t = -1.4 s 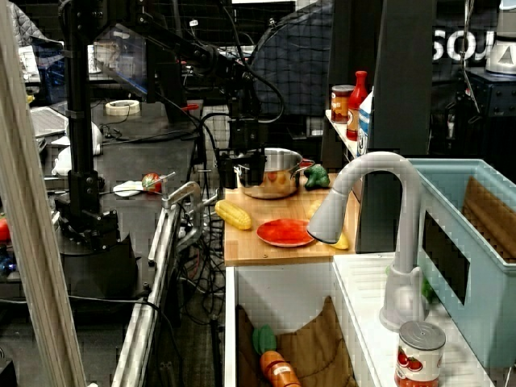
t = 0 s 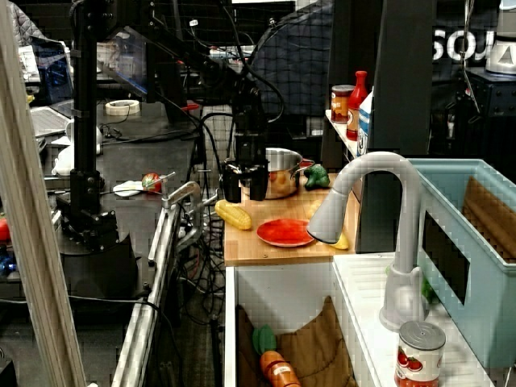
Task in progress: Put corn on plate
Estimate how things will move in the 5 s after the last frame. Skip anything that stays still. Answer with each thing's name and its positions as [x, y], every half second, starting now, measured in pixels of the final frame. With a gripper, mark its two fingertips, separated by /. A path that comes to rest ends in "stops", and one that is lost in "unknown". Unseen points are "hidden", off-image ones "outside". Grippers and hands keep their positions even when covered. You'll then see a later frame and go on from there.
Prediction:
yellow corn cob: [233, 214] [233, 214] [233, 214] [234, 214] [237, 214] [244, 210] [248, 193] [249, 176] [251, 216] [270, 215] [287, 201]
black robot gripper: [234, 202]/[258, 199] [227, 193]/[251, 191] [217, 205]/[242, 201] [220, 212]/[243, 206] [220, 222]/[243, 210] [226, 217]/[245, 204] [227, 196]/[247, 185] [227, 180]/[250, 170] [229, 219]/[251, 209] [246, 217]/[268, 207] [263, 202]/[285, 193]

